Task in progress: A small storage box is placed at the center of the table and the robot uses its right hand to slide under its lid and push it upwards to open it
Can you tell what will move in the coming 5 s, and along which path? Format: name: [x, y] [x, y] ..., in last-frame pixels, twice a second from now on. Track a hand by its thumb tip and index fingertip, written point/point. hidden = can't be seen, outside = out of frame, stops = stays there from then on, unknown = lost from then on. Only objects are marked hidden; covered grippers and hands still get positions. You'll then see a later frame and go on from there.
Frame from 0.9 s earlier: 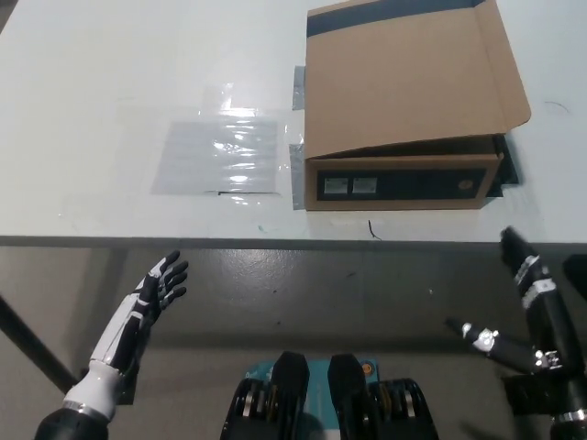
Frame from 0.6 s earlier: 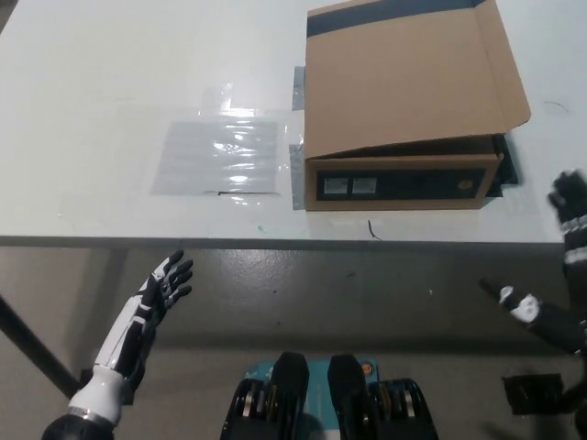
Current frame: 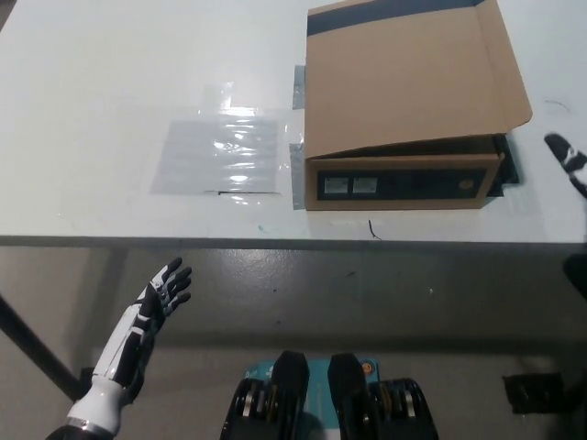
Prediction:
brown cardboard box lid: [410, 75] [410, 75] [408, 77] [405, 80] [407, 79] [410, 75] [410, 75] [407, 74] [409, 57] [395, 45] [344, 41]
right robot hand: [548, 137]/[585, 81] [550, 83]/[569, 57] [530, 72]/[532, 61] [520, 80]/[524, 75] [540, 76]/[548, 73] [547, 75]/[556, 71] [515, 95]/[527, 89] [505, 84]/[518, 82] [502, 54]/[514, 48] [458, 30]/[478, 26] [368, 10]/[388, 6]

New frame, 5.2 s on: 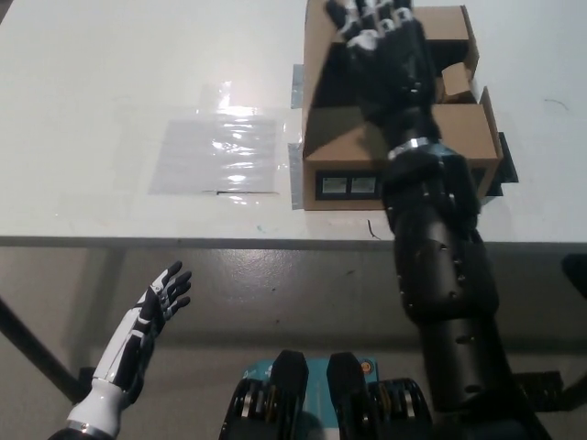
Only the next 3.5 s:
brown cardboard box lid: [321, 41] [240, 44] [211, 88] [205, 65] [206, 71] [207, 72] stops
right robot hand: [329, 5]/[349, 0] [192, 83]/[219, 51] [182, 164]/[215, 135] [215, 104]/[243, 67] [316, 49]/[346, 0] [486, 225]/[526, 133] [495, 329]/[541, 256] [482, 346]/[526, 288]

